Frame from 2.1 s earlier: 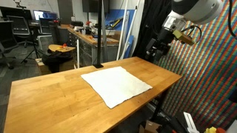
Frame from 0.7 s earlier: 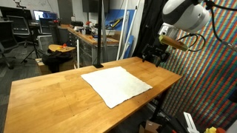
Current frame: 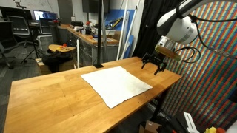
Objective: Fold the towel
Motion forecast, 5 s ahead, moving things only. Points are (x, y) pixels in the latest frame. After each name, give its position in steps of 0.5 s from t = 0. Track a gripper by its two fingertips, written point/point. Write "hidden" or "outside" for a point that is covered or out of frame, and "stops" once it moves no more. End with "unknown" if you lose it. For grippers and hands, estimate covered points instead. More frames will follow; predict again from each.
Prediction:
white towel: (116, 85) (116, 85) (116, 85) (116, 85) (116, 85) (116, 85) (116, 85) (117, 85) (120, 84) (124, 83) (124, 82)
gripper: (154, 75)/(143, 69) (156, 78)/(145, 73) (157, 83)/(146, 79) (156, 88)/(145, 83) (152, 87)/(141, 82) (153, 88)/(143, 84) (148, 87)/(144, 85) (147, 86)/(146, 85) (148, 80)/(147, 79) (150, 69)/(149, 69) (144, 65)/(143, 64)

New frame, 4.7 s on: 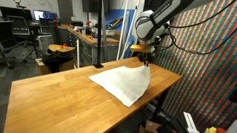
white towel: (125, 82) (123, 82) (120, 82) (117, 82) (114, 81) stops
gripper: (147, 67)/(146, 67) (140, 63)/(138, 63) (129, 62)/(128, 61) (119, 62)/(117, 62) (108, 63)/(107, 63) (103, 62)/(100, 61) (107, 62)/(98, 60) (116, 63)/(103, 63) (129, 72)/(114, 74) (141, 81)/(129, 86) (146, 89)/(134, 94)

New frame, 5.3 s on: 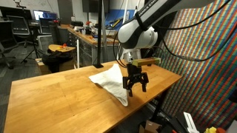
gripper: (144, 92)/(132, 96) (140, 97)/(127, 101) (137, 101)/(123, 105) (131, 104)/(117, 106) (126, 103)/(117, 103) (122, 100)/(121, 100) (127, 92)/(126, 92) (136, 82)/(135, 82) (138, 80)/(137, 80) (129, 72)/(128, 72) (118, 68)/(117, 68)

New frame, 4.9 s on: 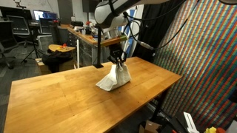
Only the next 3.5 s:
gripper: (122, 69)/(121, 69) (110, 67)/(109, 67) (109, 65)/(109, 65) (110, 62)/(105, 62) (111, 53)/(101, 51) (116, 48)/(105, 46) stops

